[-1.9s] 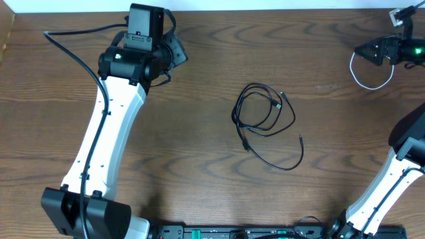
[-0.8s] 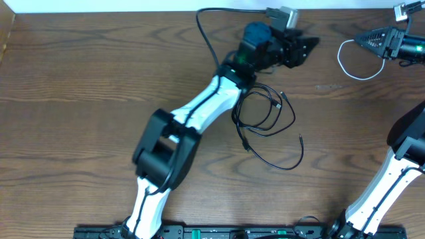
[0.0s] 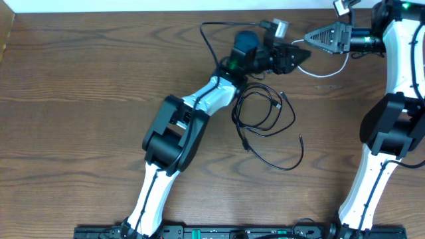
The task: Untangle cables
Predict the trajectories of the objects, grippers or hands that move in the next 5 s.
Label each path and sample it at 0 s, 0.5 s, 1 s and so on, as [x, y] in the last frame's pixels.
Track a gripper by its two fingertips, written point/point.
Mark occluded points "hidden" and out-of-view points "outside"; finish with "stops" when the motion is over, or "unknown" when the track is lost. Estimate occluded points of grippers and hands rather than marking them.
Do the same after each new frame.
white cable: [322, 60] [319, 61] [323, 66] [334, 72] [343, 76] [346, 75] [344, 72] [374, 53] [410, 50] [412, 62] [410, 63]
robot's left gripper: [299, 48]/[309, 53] [285, 39]/[295, 45] [300, 48]/[308, 54] [303, 52]/[303, 53] [241, 57]/[242, 57] [212, 43]/[214, 44] [207, 54]/[211, 55] [205, 56]/[212, 56] [209, 57]/[218, 58] stops
robot's right gripper: [305, 38]/[305, 41] [305, 38]/[305, 42] [302, 39]/[302, 44] [308, 45]/[318, 46] [325, 63]/[354, 68] [328, 70]/[352, 74] [333, 76]/[341, 78] [376, 55]/[376, 55] outside outside [368, 35]/[395, 48]

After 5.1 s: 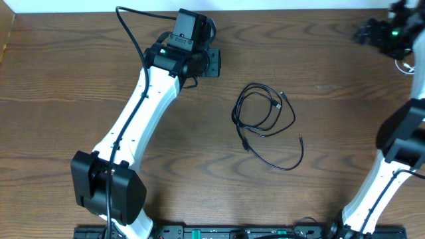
black cable: [262, 111] [262, 111] [262, 111] [262, 111] [264, 109] [243, 92] [218, 70] [233, 78] [233, 67] [237, 57] [247, 48]
black cable: [264, 130] [264, 130] [264, 130] [264, 130] [264, 127] [244, 112] [219, 93] [224, 88] [224, 81] [228, 71] [235, 57]
robot's left gripper: [208, 62]/[219, 63] [228, 100]/[238, 99] [233, 117]/[244, 115] [244, 122]/[245, 122] [245, 96]/[246, 96] [224, 61]/[225, 60] [219, 40]/[220, 40] [225, 33]/[226, 33] [226, 26]/[226, 26] [229, 19]/[230, 18] [229, 7]/[229, 6]
robot's right gripper: [351, 37]/[377, 48] [312, 47]/[340, 51] [315, 48]/[343, 52] [315, 48]/[343, 53] [315, 47]/[343, 51] [312, 45]/[339, 49] [285, 45]/[307, 46] [242, 56]/[258, 50] [241, 49]/[256, 41] [228, 40]/[243, 33] [248, 49]/[268, 53]

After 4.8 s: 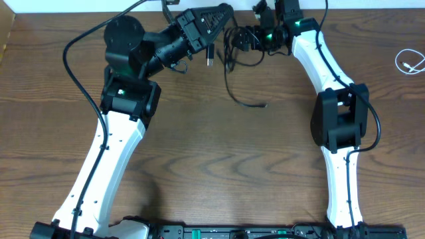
black cable: [239, 48] [259, 48] [272, 60] [282, 73] [292, 65] [302, 56] [313, 44] [307, 52] [297, 59] [328, 68] [369, 79]
black cable: [232, 64] [238, 48] [209, 52] [209, 76] [226, 82] [242, 89] [269, 83] [268, 96] [263, 108] [255, 105] [246, 100]
robot's left gripper: [231, 10]/[231, 9] outside [136, 6]/[136, 5] [119, 50]/[120, 49] [115, 81]/[116, 80] [161, 89]/[162, 89] [158, 92]/[170, 87] [209, 73]/[222, 72] [244, 88]/[263, 87] [228, 88]/[247, 86] [209, 92]/[229, 90]
robot's right gripper: [234, 42]/[253, 44] [281, 63]/[304, 68] [325, 74]/[348, 81] [344, 82]/[368, 88] [352, 84]/[358, 86] [353, 44]/[353, 44] outside [315, 0]/[315, 0] [314, 3]/[314, 3] [314, 3]/[314, 3] outside

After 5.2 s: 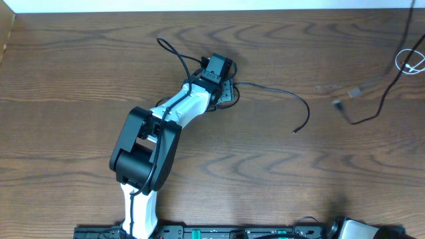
black cable: [385, 83] [390, 82] [398, 92] hidden [420, 96] [420, 96] hidden hidden hidden hidden hidden
robot's left gripper: [208, 91]/[228, 90] [205, 66]/[227, 66] [200, 58]/[224, 58] [200, 58]/[224, 59] [200, 58]/[224, 59] [188, 71]/[211, 69] [195, 90]/[215, 83] [211, 98]/[226, 91] [211, 101]/[224, 95] [204, 97]/[217, 91] [204, 104]/[216, 98]
robot's right gripper: outside outside outside outside outside [379, 26]/[407, 37] [340, 28]/[373, 36] [343, 30]/[376, 39] [343, 31]/[376, 39] [342, 33]/[375, 41] [338, 41]/[371, 49]

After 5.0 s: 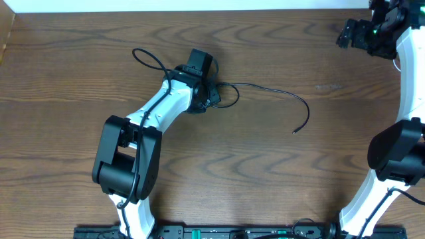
black cable: [242, 98] [245, 98] [255, 94] [253, 87] [251, 76] [246, 57] [235, 41] [226, 67] [206, 92] [221, 84] [219, 87]
robot's left gripper: [204, 104]/[216, 98] [206, 102]/[212, 99] [228, 74]/[229, 74] [234, 55]/[235, 55] [236, 49]/[237, 49] [230, 37]/[231, 37] [185, 18]/[186, 17] [195, 29]/[196, 29] [197, 30]/[198, 30] [216, 36]/[217, 36] [228, 39]/[229, 39]
robot's right gripper: [338, 41]/[371, 49] [335, 40]/[366, 49] [309, 43]/[338, 43] [274, 47]/[292, 39] [248, 60]/[266, 50] [260, 60]/[285, 61] [296, 66]/[321, 73] [286, 67]/[309, 65] [280, 48]/[298, 32] [242, 66]/[243, 32] [232, 79]/[223, 43]

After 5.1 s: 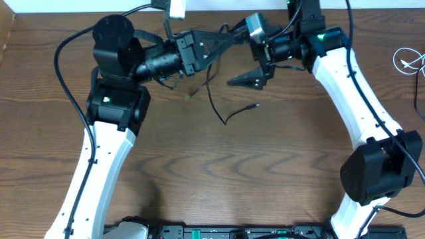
black cable: [218, 88] [225, 97] [229, 88] [250, 68] [312, 73] [392, 98] hidden [419, 93] [421, 101] [421, 95] [418, 75]
robot's left gripper: [232, 38]/[233, 38] [226, 21]/[227, 21] [219, 4]/[220, 3] [210, 2]/outside [198, 21]/[206, 13] [192, 46]/[202, 40] [194, 54]/[205, 47] stops
robot's right gripper: [228, 82]/[218, 46] [215, 85]/[206, 62] [202, 61]/[201, 56] [226, 33]/[226, 33] [313, 1]/[313, 1] outside outside outside outside outside outside

